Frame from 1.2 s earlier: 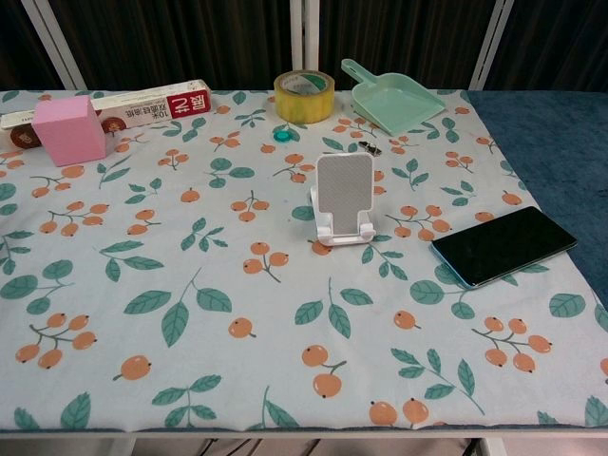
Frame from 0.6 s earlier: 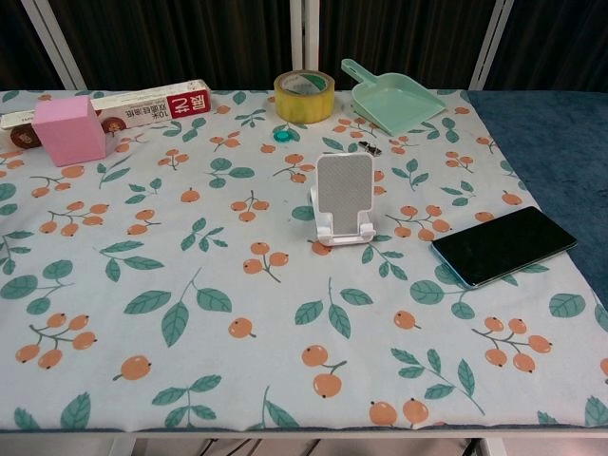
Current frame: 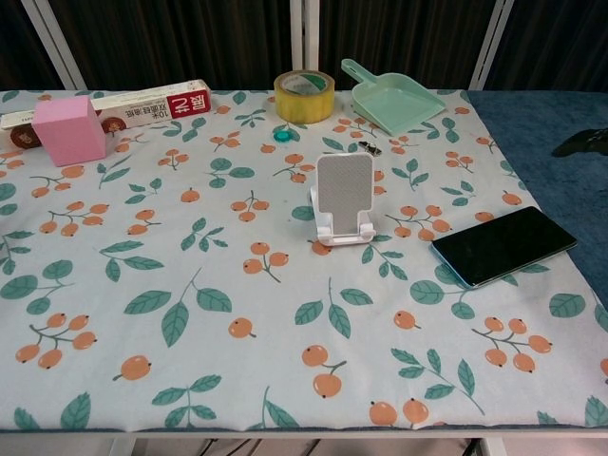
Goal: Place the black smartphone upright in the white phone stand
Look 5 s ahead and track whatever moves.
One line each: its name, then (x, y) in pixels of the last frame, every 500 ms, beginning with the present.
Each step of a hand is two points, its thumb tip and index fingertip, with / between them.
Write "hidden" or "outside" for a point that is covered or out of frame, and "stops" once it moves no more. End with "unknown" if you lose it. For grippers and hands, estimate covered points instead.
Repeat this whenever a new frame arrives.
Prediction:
black smartphone: (503, 245) (503, 245) (503, 245) (503, 245) (503, 245) (498, 242) (498, 232) (505, 177) (479, 88) (410, 80) (365, 105)
five-fingered robot hand: (606, 233)/(551, 154) (569, 266)/(483, 185) (547, 273)/(464, 196) (536, 272)/(461, 193) (529, 266)/(467, 185) (526, 262)/(464, 180) (528, 253)/(488, 161) (534, 201)/(507, 103) (513, 105)/(460, 18) (451, 73)/(370, 0) (408, 80)/(300, 27)

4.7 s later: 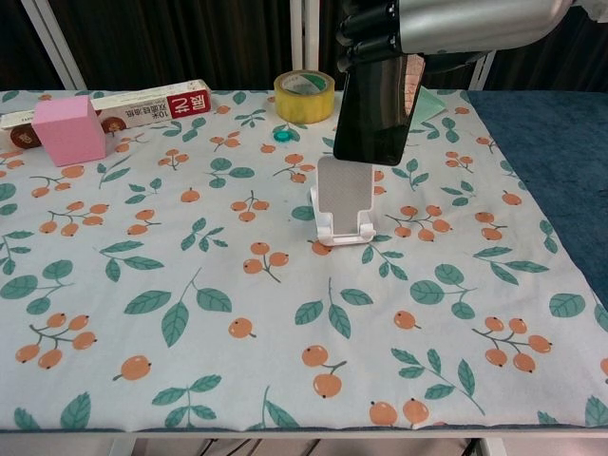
black smartphone: (380, 85) (355, 118) (344, 135) (355, 129) (357, 136) (355, 149) (352, 156) stops
five-fingered robot hand: (424, 66)/(334, 0) (397, 89)/(277, 45) (384, 99)/(245, 72) (393, 96)/(258, 72) (396, 105)/(264, 79) (393, 119)/(264, 91) (390, 125)/(262, 99) (388, 127)/(259, 102) (399, 127)/(266, 105) (465, 104)/(336, 42) outside

